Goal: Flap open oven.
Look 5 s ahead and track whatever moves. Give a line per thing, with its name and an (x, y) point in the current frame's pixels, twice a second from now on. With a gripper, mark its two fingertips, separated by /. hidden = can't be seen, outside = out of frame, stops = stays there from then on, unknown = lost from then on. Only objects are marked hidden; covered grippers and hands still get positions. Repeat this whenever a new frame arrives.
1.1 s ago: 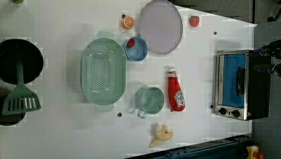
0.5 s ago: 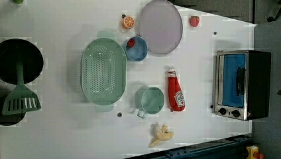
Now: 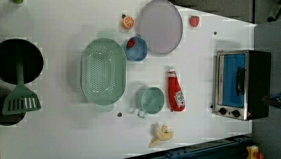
blue oven door with black handle: (234, 81) (234, 81) (234, 81) (234, 81) (234, 81) (234, 81) (233, 81) (228, 81) (223, 81) (216, 80) (210, 80)
robot gripper: (263, 99)/(263, 101) (261, 93)/(261, 95) (257, 88)/(257, 90) (251, 85)/(251, 88) (250, 87)/(250, 89) (244, 84)/(244, 86) (241, 82)/(241, 85) (232, 82)/(232, 84) (222, 81)/(222, 83) (211, 80)/(211, 82) (202, 79)/(202, 82)

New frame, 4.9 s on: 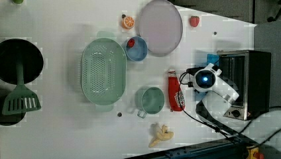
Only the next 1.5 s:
robot gripper: (202, 79)/(202, 82) (200, 79)/(200, 81) (209, 73)/(209, 76) (244, 68)/(244, 71)

